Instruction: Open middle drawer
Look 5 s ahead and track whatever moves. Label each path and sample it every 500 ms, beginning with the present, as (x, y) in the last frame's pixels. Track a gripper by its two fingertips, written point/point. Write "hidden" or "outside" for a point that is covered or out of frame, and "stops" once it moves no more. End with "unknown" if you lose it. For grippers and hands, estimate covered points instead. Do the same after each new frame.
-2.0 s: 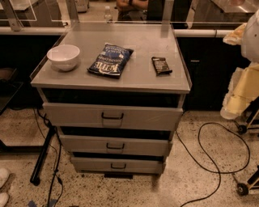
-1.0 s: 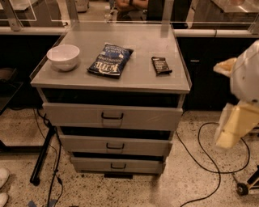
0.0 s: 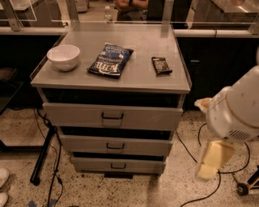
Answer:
robot gripper with yellow fingers: (195, 103)/(201, 179) (178, 122)/(182, 192) (172, 129)/(175, 196) (166, 140)/(168, 200) (162, 143)/(163, 199) (160, 142)/(159, 195) (158, 142)/(155, 192) (156, 144)/(153, 193) (149, 145)/(144, 190) (148, 146)/(144, 191) (144, 143)/(139, 185)

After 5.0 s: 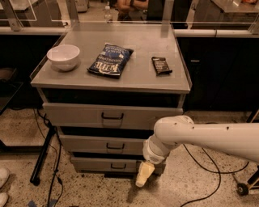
grey drawer with black handle: (115, 143) (115, 143) (115, 143) (115, 143) (115, 143) (115, 143) (115, 143) (115, 143) (115, 144) (115, 148) (115, 152)
robot gripper with yellow fingers: (144, 143)/(139, 185) (144, 142)/(139, 184) (146, 139)/(140, 179) (145, 140)/(139, 180) (145, 142)/(138, 181) (144, 142)/(137, 179) (143, 137)/(135, 170) (142, 138)/(134, 171) (142, 140)/(135, 174) (144, 146)/(139, 180) (147, 151)/(142, 186)

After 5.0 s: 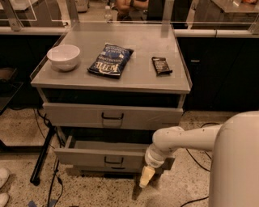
grey drawer with black handle: (115, 152) (114, 153) (114, 153) (114, 153) (114, 153) (114, 157) (113, 160) (113, 161) (113, 161) (113, 163) (113, 164)
robot gripper with yellow fingers: (147, 151)/(142, 186) (148, 153)/(143, 190) (146, 151)/(141, 188) (145, 152)/(141, 188) (144, 153)/(140, 188) (146, 160)/(143, 197) (148, 166)/(146, 203) (148, 167)/(147, 205) (149, 167)/(148, 205) (152, 170)/(151, 205) (155, 172)/(157, 205)

